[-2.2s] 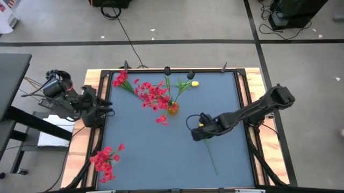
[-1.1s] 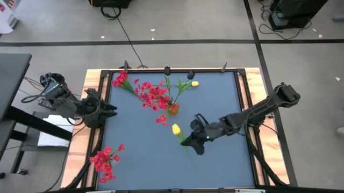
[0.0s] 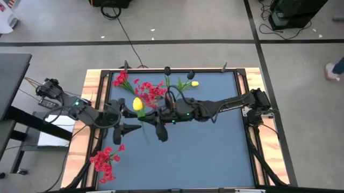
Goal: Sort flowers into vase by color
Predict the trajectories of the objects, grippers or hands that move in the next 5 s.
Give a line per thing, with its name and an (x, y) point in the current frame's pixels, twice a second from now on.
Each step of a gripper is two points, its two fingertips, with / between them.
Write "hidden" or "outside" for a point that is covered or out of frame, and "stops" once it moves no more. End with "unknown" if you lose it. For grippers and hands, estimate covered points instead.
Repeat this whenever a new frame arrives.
yellow tulip: (140, 112) (140, 112) (133, 120) (102, 127) (91, 137) (92, 151) (100, 154) (103, 153) (105, 151) stops
robot's left gripper: (141, 116)/(141, 126) (143, 118)/(143, 122) (139, 124)/(139, 125) (104, 134)/(104, 134) (88, 144)/(88, 144) (94, 154)/(94, 154) (100, 151)/(92, 156) (100, 128)/(92, 136) (110, 93)/(111, 98) (125, 103)/(128, 105) (129, 102)/(134, 102)
robot's right gripper: (139, 119)/(139, 119) (139, 118)/(139, 118) (140, 114)/(140, 109) (146, 99)/(149, 93) (149, 98)/(152, 93) (149, 99)/(152, 95) (151, 104)/(155, 99) (152, 105)/(156, 100) (180, 104)/(186, 101) (210, 92)/(216, 87) (219, 87)/(224, 83)

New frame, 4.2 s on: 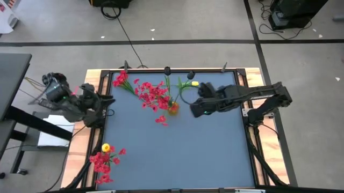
bunch of red flowers: (124, 83) (124, 83) (125, 83) (125, 82) (126, 80) (127, 79) (127, 76) (114, 87) (88, 109) (84, 111) (97, 110)
robot's left gripper: (114, 96)/(116, 100) (131, 102)/(135, 104) (128, 101)/(134, 101) (129, 91)/(134, 90) (128, 91)/(133, 89) (132, 88)/(132, 88) (130, 81)/(131, 81) (115, 98)/(114, 98) (89, 122)/(89, 123) (94, 117)/(94, 118) (100, 118)/(99, 118)
robot's right gripper: (198, 101)/(205, 97) (214, 87)/(220, 82) (222, 90)/(227, 86) (227, 96)/(233, 92) (230, 95)/(236, 91) (230, 94)/(236, 91) (224, 95)/(230, 92) (202, 99)/(206, 98) (197, 121)/(203, 121) (197, 127)/(203, 129) (196, 127)/(202, 129)

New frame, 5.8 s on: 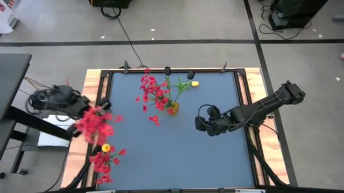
bunch of red flowers: (96, 125) (85, 124) (83, 136) (88, 144) (91, 150) (92, 154) stops
robot's left gripper: (105, 130)/(105, 130) (95, 135)/(94, 135) (94, 145)/(94, 145) (96, 151)/(96, 151) (101, 151)/(92, 154) (99, 148)/(86, 153) (97, 143)/(82, 150) (109, 110)/(105, 121) (118, 110)/(117, 121) (124, 99)/(126, 108) (131, 101)/(134, 108)
robot's right gripper: (198, 128)/(204, 128) (198, 127)/(204, 129) (200, 129)/(206, 131) (201, 131)/(208, 133) (203, 132)/(209, 134) (203, 132)/(210, 134) (204, 131)/(210, 133) (199, 112)/(205, 114) (203, 97)/(208, 95) (201, 88)/(205, 84) (199, 91)/(202, 86)

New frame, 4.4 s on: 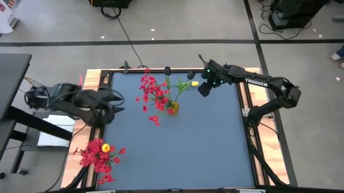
yellow tulip: (106, 150) (106, 150) (106, 150) (106, 150) (106, 150) (106, 150) (106, 150) (106, 150) (106, 150) (112, 151) (116, 151)
yellow tulip: (184, 85) (184, 85) (184, 85) (187, 87) (200, 95) (214, 103) (219, 113) (196, 130) (173, 147) (166, 145) (166, 144)
robot's left gripper: (122, 99)/(124, 109) (129, 100)/(133, 107) (131, 105)/(135, 112) (129, 106)/(133, 112) (129, 105)/(133, 111) (126, 104)/(131, 111) (124, 109)/(123, 118) (124, 125)/(118, 133) (134, 132)/(127, 142) (149, 136)/(145, 145) (152, 134)/(148, 142)
robot's right gripper: (202, 89)/(206, 85) (199, 90)/(202, 86) (194, 87)/(196, 82) (189, 88)/(192, 83) (194, 86)/(194, 85) (204, 93)/(205, 93) (229, 119)/(231, 119) (210, 143)/(211, 143) (179, 153)/(180, 154) (172, 151)/(172, 151) (172, 150)/(172, 150)

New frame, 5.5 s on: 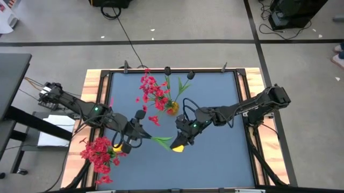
yellow tulip: (165, 144) (158, 137) (117, 106) (97, 99) (105, 95) (123, 93) (131, 89) (140, 85) (146, 82) stops
robot's left gripper: (151, 137)/(151, 137) (144, 132)/(144, 132) (110, 106)/(110, 106) (98, 106)/(98, 106) (109, 103)/(109, 103) (120, 101)/(120, 101) (131, 94)/(131, 94) (131, 87)/(131, 88) (137, 89)/(137, 89) (134, 85)/(136, 87) (133, 86)/(135, 95)
robot's right gripper: (171, 148)/(172, 149) (168, 144)/(168, 144) (167, 141)/(167, 140) (165, 137)/(167, 137) (166, 124)/(163, 123) (160, 103)/(159, 95) (143, 95)/(143, 85) (137, 86)/(140, 79) (138, 82)/(140, 77) (140, 77)/(140, 77) (137, 79)/(137, 79)

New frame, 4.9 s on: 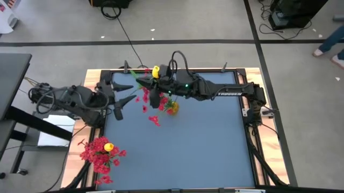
yellow tulip: (144, 81) (144, 84) (142, 87) (130, 83) (107, 101) (83, 119) (66, 135) (73, 142) (79, 151) (81, 154) (91, 154)
robot's left gripper: (133, 86)/(136, 95) (142, 93)/(143, 100) (144, 95)/(144, 98) (128, 93)/(128, 94) (96, 114)/(95, 114) (72, 138)/(72, 138) (74, 141)/(73, 142) (82, 147)/(81, 147) (86, 156)/(86, 157) (88, 159)/(84, 160) (90, 159)/(77, 161)
robot's right gripper: (138, 79)/(138, 79) (136, 86)/(136, 86) (136, 90)/(137, 89) (136, 83)/(138, 78) (142, 69)/(146, 66) (146, 74)/(151, 74) (147, 77)/(152, 77) (148, 83)/(153, 83) (147, 82)/(152, 83) (146, 85)/(151, 86) (146, 87)/(150, 87)

